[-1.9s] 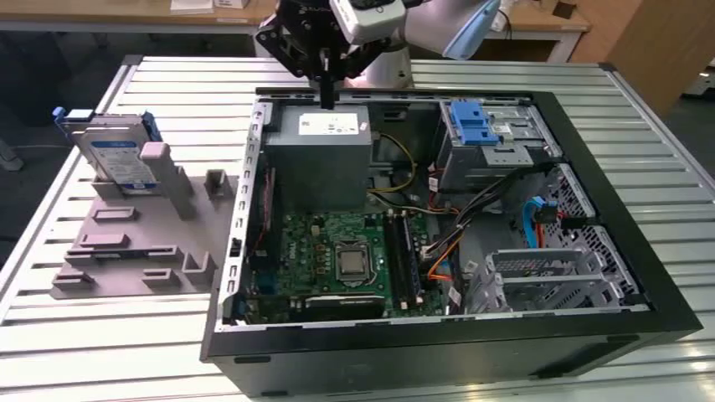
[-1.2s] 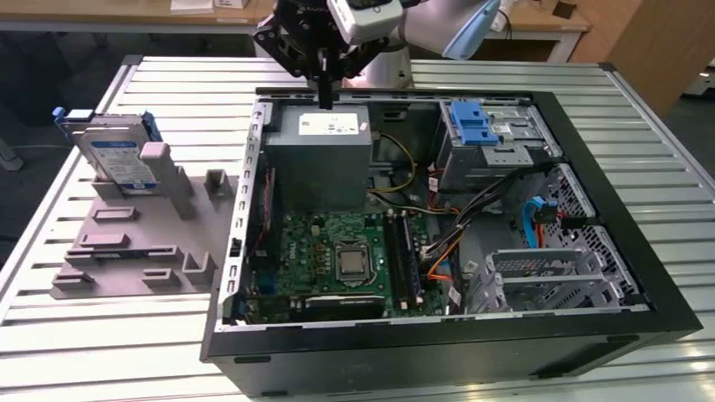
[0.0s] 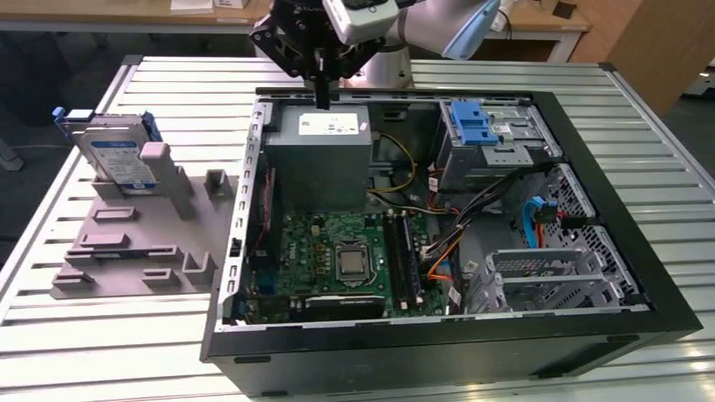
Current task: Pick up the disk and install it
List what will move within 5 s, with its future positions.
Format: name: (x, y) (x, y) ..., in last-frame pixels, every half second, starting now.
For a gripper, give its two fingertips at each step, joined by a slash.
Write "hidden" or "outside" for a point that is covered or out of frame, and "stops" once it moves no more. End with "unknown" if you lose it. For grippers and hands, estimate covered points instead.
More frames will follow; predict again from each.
gripper: (324, 106)/(324, 106) (317, 106)/(316, 106) (316, 106)/(315, 106) (315, 106)/(314, 106) (314, 106)/(314, 106) (313, 107)/(313, 107) (312, 107)/(312, 107) (309, 107)/(309, 107) stops

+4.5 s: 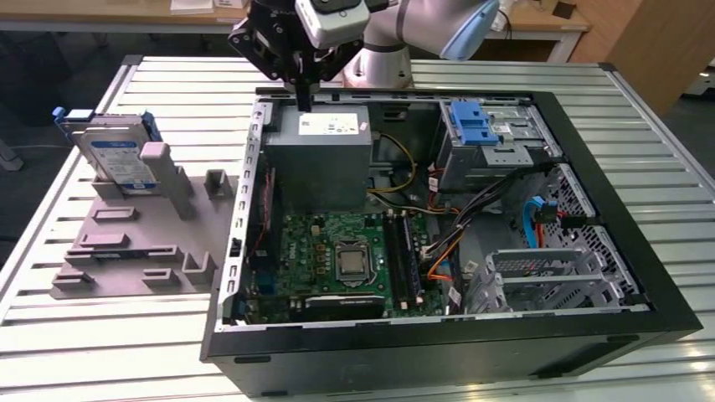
gripper: (306, 108)/(306, 108) (305, 108)/(305, 108) (304, 108)/(304, 108) (296, 110)/(296, 110) (296, 110)/(295, 110) (294, 110)/(294, 110) stops

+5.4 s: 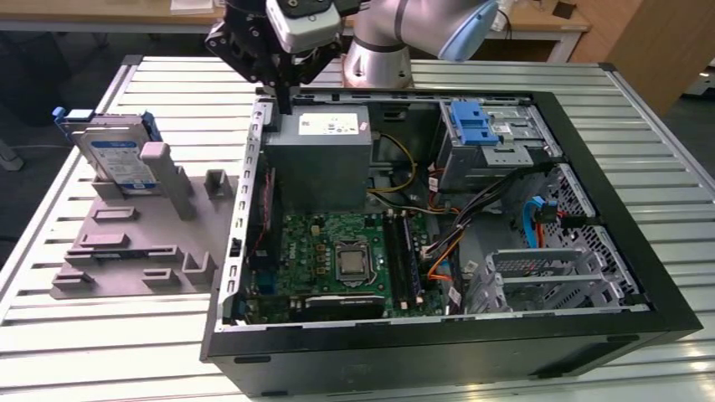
gripper: (288, 110)/(287, 110) (287, 111)/(286, 111) (285, 111)/(284, 111) (284, 111)/(283, 111) (280, 111)/(280, 111) (275, 111)/(275, 111) (272, 111)/(271, 111) (269, 111)/(268, 111) (266, 112)/(266, 112) stops

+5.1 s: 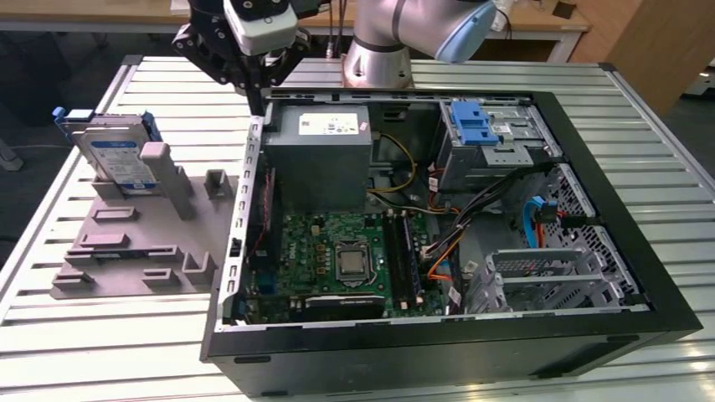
gripper: (261, 112)/(261, 112) (259, 112)/(259, 112) (257, 112)/(257, 112) (256, 112)/(255, 112) (256, 112)/(255, 112) (254, 113)/(254, 112) (249, 112)/(249, 112) (243, 109)/(243, 109) (237, 106)/(236, 106) (232, 105)/(231, 105) (231, 105)/(231, 105)

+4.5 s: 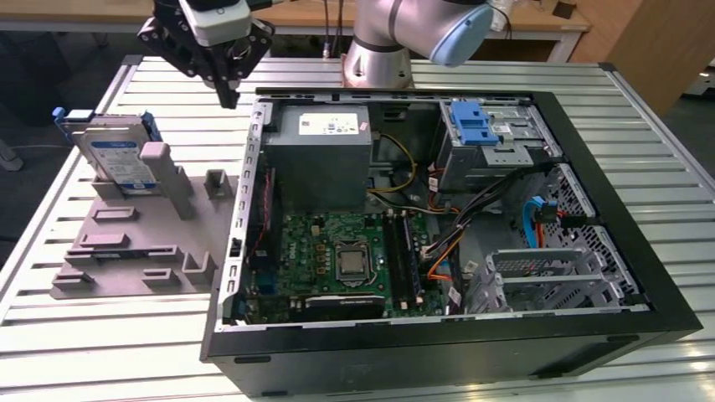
gripper: (232, 105)/(231, 105) (231, 105)/(231, 105) (230, 105)/(230, 105) (229, 105)/(228, 105) (227, 105)/(226, 105) (224, 104)/(224, 104) (222, 104)/(221, 104) (219, 104)/(219, 104) (217, 103)/(217, 103) stops

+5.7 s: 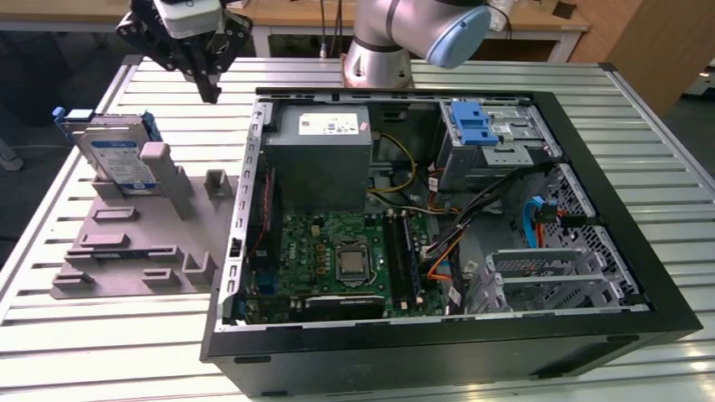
gripper: (213, 99)/(212, 99) (213, 99)/(212, 99) (211, 99)/(211, 99) (202, 96)/(202, 96) (184, 95)/(183, 95) (163, 96)/(163, 96) (150, 98)/(149, 98) (131, 97)/(131, 97) (114, 96)/(114, 96) (96, 97)/(96, 97) (83, 97)/(82, 97)

